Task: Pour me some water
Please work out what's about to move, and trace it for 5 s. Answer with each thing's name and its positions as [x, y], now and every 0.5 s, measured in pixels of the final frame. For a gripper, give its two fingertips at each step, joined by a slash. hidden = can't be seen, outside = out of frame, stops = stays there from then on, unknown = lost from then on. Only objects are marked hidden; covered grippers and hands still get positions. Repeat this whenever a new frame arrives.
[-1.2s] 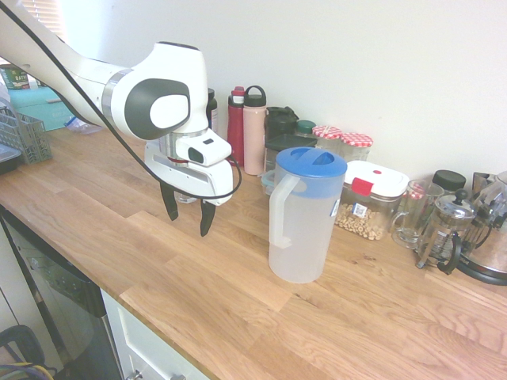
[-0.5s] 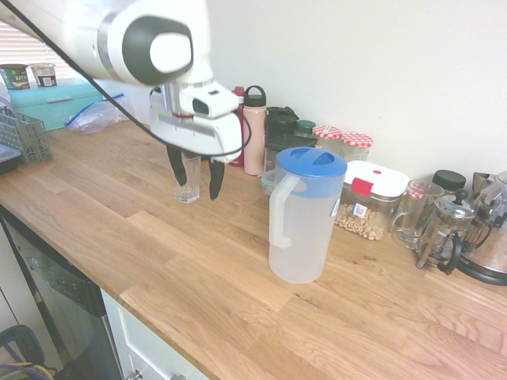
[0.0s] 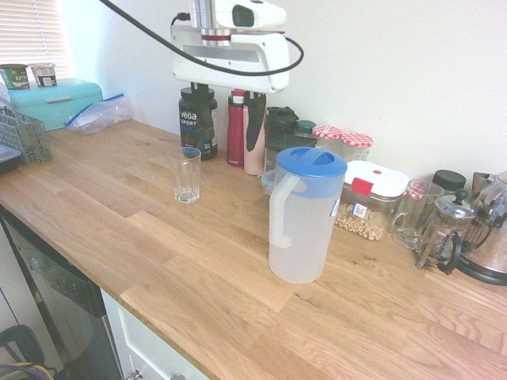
translucent pitcher with blue lid: [305, 214] [305, 214] [305, 214] [305, 214] [304, 213] [303, 213] [305, 207] [268, 156] [239, 151] [214, 159] [209, 161]
gripper: [254, 146]/[216, 135] [289, 172]/[250, 156] [306, 198]/[267, 181] [307, 208]/[268, 190] [296, 209]/[272, 198] [285, 208]/[277, 204] [285, 201]/[281, 200] [259, 141]/[254, 140] [191, 126]/[187, 126] [200, 130]/[196, 131] [207, 137]/[204, 139]

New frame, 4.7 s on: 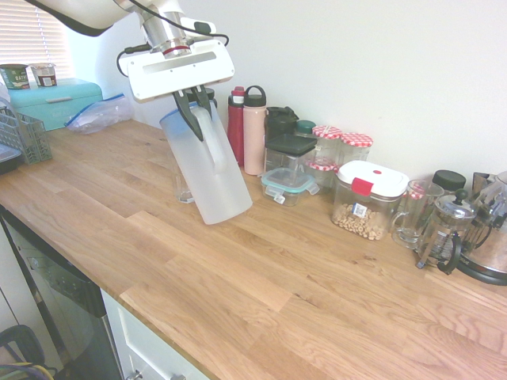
translucent pitcher with blue lid: [206, 161] [211, 160] [215, 159] [220, 158] [224, 159] [246, 147] [275, 150] [293, 171] [295, 185] [294, 192] [293, 197]
gripper: [206, 131]/[203, 132] [204, 136]/[201, 138] [205, 125]/[202, 127] [207, 120]/[205, 123] [210, 121]/[208, 123] [228, 110]/[225, 112] [285, 124]/[281, 125] [282, 172]/[277, 172] [287, 176]/[283, 175] [276, 182]/[272, 181] [277, 194]/[273, 193]

